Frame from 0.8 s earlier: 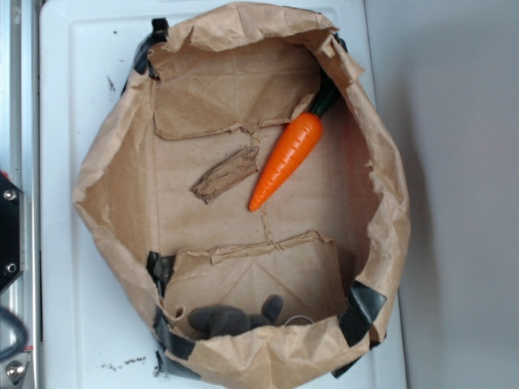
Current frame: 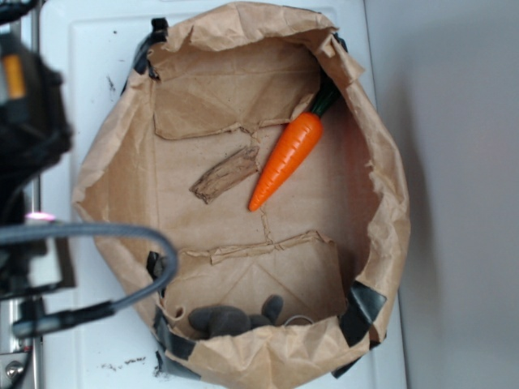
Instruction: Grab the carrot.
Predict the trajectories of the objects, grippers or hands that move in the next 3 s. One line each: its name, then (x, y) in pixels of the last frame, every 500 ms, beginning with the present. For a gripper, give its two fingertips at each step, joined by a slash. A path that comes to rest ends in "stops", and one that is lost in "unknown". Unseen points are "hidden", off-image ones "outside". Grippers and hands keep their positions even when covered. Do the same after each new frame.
robot's right gripper: (36, 126)/(50, 251) (64, 114)/(81, 237) (152, 102)/(185, 208) (239, 110)/(282, 184) (241, 111)/(283, 184) (270, 119)/(310, 182) (291, 131)/(325, 189)

